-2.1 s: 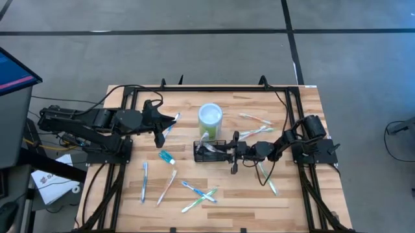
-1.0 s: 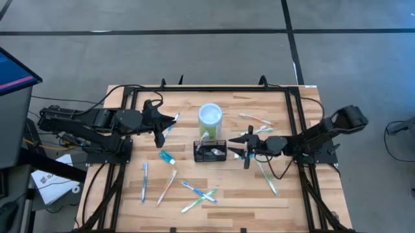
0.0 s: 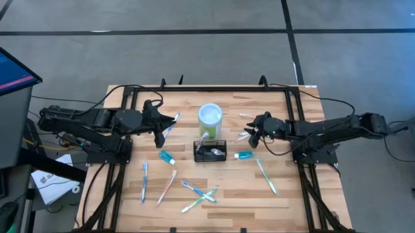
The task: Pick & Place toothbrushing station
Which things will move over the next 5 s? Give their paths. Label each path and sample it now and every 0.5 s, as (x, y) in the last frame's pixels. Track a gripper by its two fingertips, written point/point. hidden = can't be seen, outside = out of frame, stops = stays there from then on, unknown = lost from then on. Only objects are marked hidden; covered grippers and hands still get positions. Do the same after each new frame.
pink and white toothbrush: (255, 118) (255, 118) (255, 118) (255, 118) (255, 118) (255, 118) (255, 118) (255, 117) (254, 117) (248, 115) (240, 113)
robot's right gripper: (245, 128)/(247, 124) (250, 123)/(253, 120) (251, 120)/(253, 116) (251, 120)/(253, 116) (251, 118)/(253, 114) (252, 118)/(254, 114) (252, 119)/(254, 115) (250, 117)/(252, 114) (250, 117)/(250, 116) (244, 111)/(244, 111) (237, 109)/(237, 109)

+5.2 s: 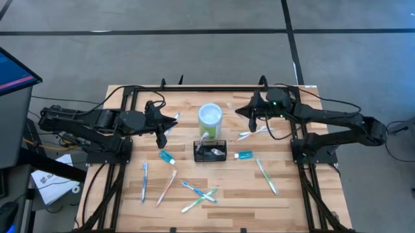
pink and white toothbrush: (237, 112) (235, 122) (231, 129) (231, 131) (231, 134) (231, 137) (227, 139) (223, 141) (219, 144) stops
robot's right gripper: (235, 112)/(235, 112) (232, 121)/(232, 121) (228, 127)/(228, 127) (226, 133)/(226, 133) (234, 135)/(234, 135) (228, 135)/(228, 135) (222, 136)/(222, 136) (219, 139)/(219, 139) (219, 142)/(219, 142) stops

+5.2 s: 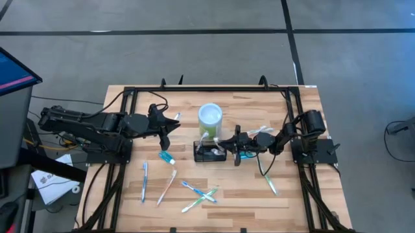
robot's right gripper: (218, 143)/(218, 143) (220, 144)/(220, 139) (228, 148)/(228, 143) (236, 153)/(236, 148) (238, 156)/(238, 151) (238, 160)/(238, 153) (237, 160)/(237, 153) (236, 161)/(236, 155) (237, 160)/(237, 157) (233, 159)/(233, 156) (223, 165)/(223, 161)

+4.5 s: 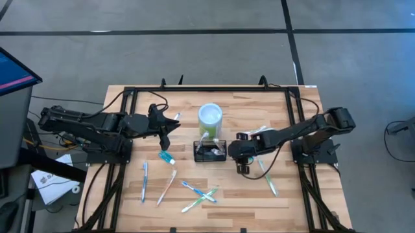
teal toothpaste tube: (244, 159) hidden (223, 162) (219, 162) (219, 161) (218, 161) (218, 161) (218, 161) (217, 161) (216, 160) (213, 159)
robot's left gripper: (179, 122)/(180, 124) (182, 123)/(182, 126) (195, 138)/(195, 141) (205, 149)/(204, 152) (213, 150)/(210, 158) (217, 153)/(213, 164) (221, 153)/(218, 164) (220, 158)/(218, 165) (220, 160)/(218, 165) (219, 161)/(217, 166) (214, 156)/(213, 161)
robot's right gripper: (233, 159)/(233, 156) (223, 165)/(223, 161) (215, 168)/(214, 164) (214, 165)/(212, 161) (215, 165)/(213, 160) (215, 164)/(213, 160) (215, 164)/(213, 160) (215, 165)/(212, 160) (214, 164)/(212, 160) (214, 165)/(212, 160) (218, 159)/(215, 152)

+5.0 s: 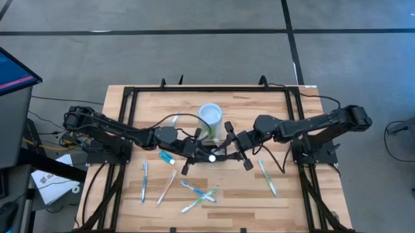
teal toothpaste tube: (213, 159) (206, 151) (205, 148) (208, 145) (210, 145) (210, 145) (210, 145) (209, 147) (208, 150) stops
robot's left gripper: (214, 156)/(213, 161) (206, 148)/(206, 153) (204, 145)/(205, 149) (208, 142)/(208, 145) (209, 141)/(210, 145) (209, 141)/(210, 146) (209, 141)/(210, 146) (209, 144)/(210, 149) (209, 148)/(209, 152) stops

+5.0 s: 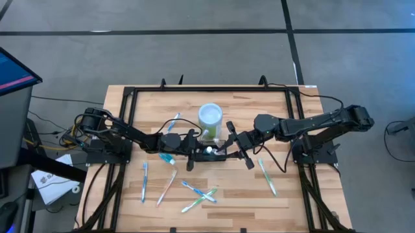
robot's left gripper: (209, 150)/(209, 155) (209, 150)/(209, 156) (206, 147)/(206, 153) (192, 148)/(191, 154) (172, 155)/(172, 160) (169, 159)/(168, 164) stops

